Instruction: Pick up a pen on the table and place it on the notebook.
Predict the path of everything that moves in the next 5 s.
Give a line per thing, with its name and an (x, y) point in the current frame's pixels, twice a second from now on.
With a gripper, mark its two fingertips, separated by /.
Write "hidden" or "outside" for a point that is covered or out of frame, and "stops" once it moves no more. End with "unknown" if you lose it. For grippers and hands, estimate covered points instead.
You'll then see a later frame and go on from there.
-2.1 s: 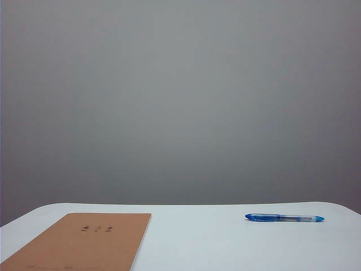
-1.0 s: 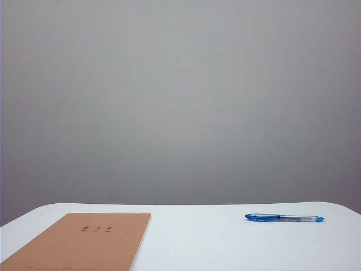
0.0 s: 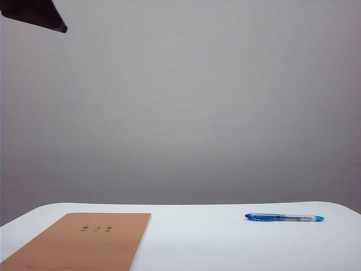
blue pen: (285, 218) (285, 218) (285, 218) (285, 218) (285, 218) (285, 218) (285, 218) (288, 202) (231, 156) (136, 160) (95, 213)
robot's left gripper: (69, 31)/(69, 31) (64, 45)/(64, 45) (87, 63)/(87, 63) (110, 95)/(110, 95) (125, 85)/(125, 85) (125, 85)/(125, 85) (125, 85)/(125, 85) (125, 84)/(125, 84) (111, 74)/(111, 74) (52, 47)/(52, 47) (11, 67)/(11, 67)
robot's right gripper: outside (312, 51)/(313, 51) (308, 122)/(308, 122) (295, 176)/(298, 174) (284, 187)/(288, 182) (299, 212)/(298, 202) (293, 222)/(292, 216) (294, 219)/(294, 218) (256, 136)/(256, 137) (129, 164)/(131, 164) (92, 215)/(93, 215)

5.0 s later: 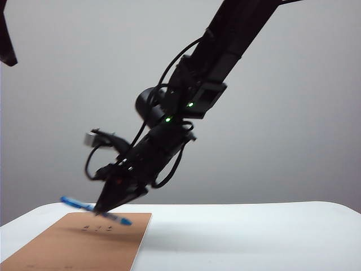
blue pen: (96, 211) (89, 238) stops
robot's left gripper: (15, 67)/(15, 67) outside outside outside outside outside outside outside outside outside outside
robot's right gripper: (96, 212)/(97, 211) (83, 240)/(95, 236) (77, 166)/(99, 166) outside outside outside outside outside outside outside outside

